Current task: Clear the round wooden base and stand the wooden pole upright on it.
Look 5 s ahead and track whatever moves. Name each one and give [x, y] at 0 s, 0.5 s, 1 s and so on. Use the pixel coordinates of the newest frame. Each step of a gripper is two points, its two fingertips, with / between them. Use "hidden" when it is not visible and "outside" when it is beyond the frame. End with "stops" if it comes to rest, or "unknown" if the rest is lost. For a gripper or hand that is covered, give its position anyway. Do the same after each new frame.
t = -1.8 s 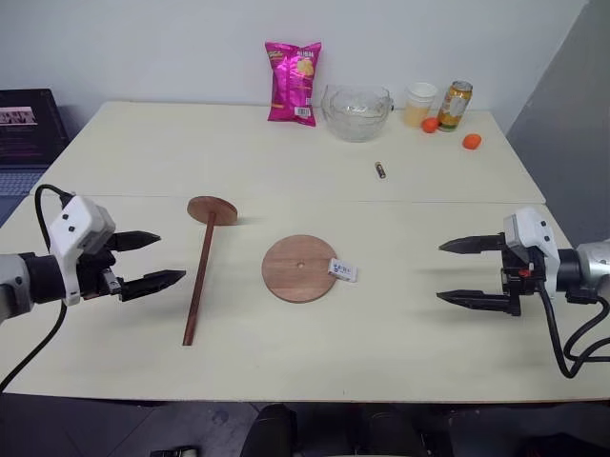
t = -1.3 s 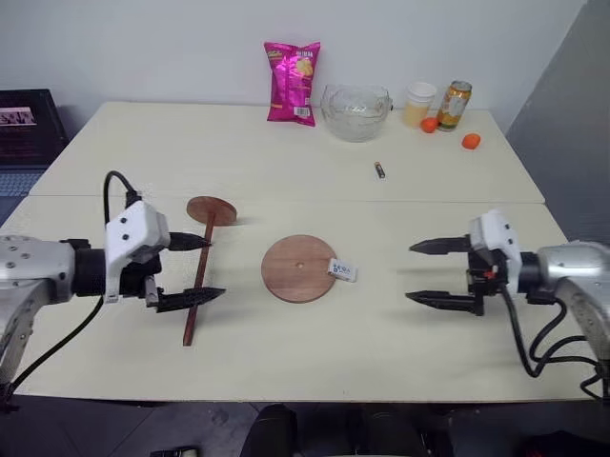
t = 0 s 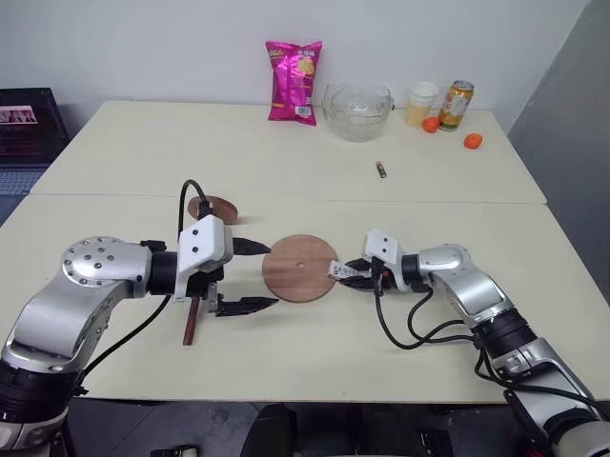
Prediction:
small white eraser: [343, 271] [410, 244] [450, 239] [449, 240] hidden hidden hidden hidden hidden hidden hidden
wooden pole with disc top: [204, 259] [204, 259] [204, 259] [204, 259] [204, 259] [204, 259] [204, 259] [204, 259] [204, 255] [240, 182] [272, 152]
left gripper: [272, 250]/[279, 300] [321, 232]/[331, 281] [354, 222]/[366, 268] [315, 199]/[335, 238] [230, 208]/[243, 224] [212, 236]/[216, 241] [224, 244]/[227, 250] [221, 246]/[225, 252] [213, 245]/[217, 250] [246, 181]/[253, 187] [279, 158]/[286, 164]
right gripper: [343, 266]/[338, 280] [413, 240]/[404, 253] [453, 234]/[442, 247] [454, 220]/[434, 244] [410, 227]/[399, 268] [365, 250]/[367, 302] [354, 262]/[362, 318] [352, 265]/[362, 322] [352, 264]/[363, 322] [367, 243]/[370, 298] [376, 231]/[371, 284]

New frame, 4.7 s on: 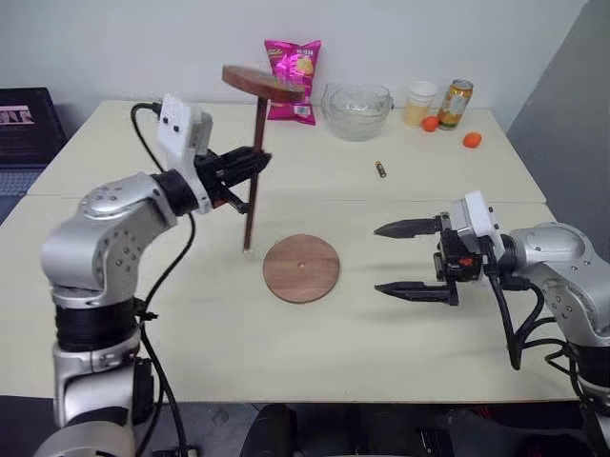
wooden pole with disc top: [258, 147] [281, 155] [303, 164] [303, 170] [300, 178] [307, 180] [304, 181] [296, 182] [302, 185] [290, 189] [290, 191]
left gripper: [263, 149]/[272, 155] [289, 164]/[295, 169] [311, 170]/[317, 176] [311, 176]/[318, 180] [308, 183]/[314, 188] [314, 187]/[319, 191] [311, 189]/[317, 194] [304, 189]/[311, 194] [309, 192]/[315, 198] [298, 198]/[305, 204] [298, 201]/[305, 207]
right gripper: [374, 232]/[374, 287] [378, 230]/[370, 283] [385, 256]/[376, 302] [383, 258]/[375, 305] [382, 259]/[374, 307] [382, 260]/[374, 308] [380, 262]/[373, 311] [370, 254]/[362, 305] [368, 259]/[361, 308] stops

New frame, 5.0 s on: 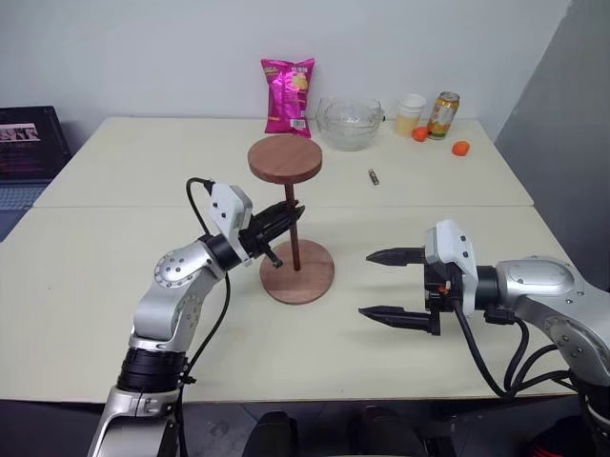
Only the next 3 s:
wooden pole with disc top: [290, 191] [261, 177] [248, 167] [283, 188] [285, 186] stops
round wooden base: [300, 268] [293, 266] [291, 260] [297, 266] stops
left gripper: [298, 201]/[305, 207] [282, 223]/[293, 230] [274, 230]/[290, 248] [274, 224]/[296, 254] [257, 221]/[278, 255] [239, 218]/[259, 257] [224, 224]/[244, 264]
right gripper: [365, 258]/[357, 309] [364, 253]/[356, 305] [364, 250]/[355, 302] [362, 248]/[355, 302] [367, 250]/[360, 303] [372, 251]/[365, 303] [377, 250]/[371, 301]

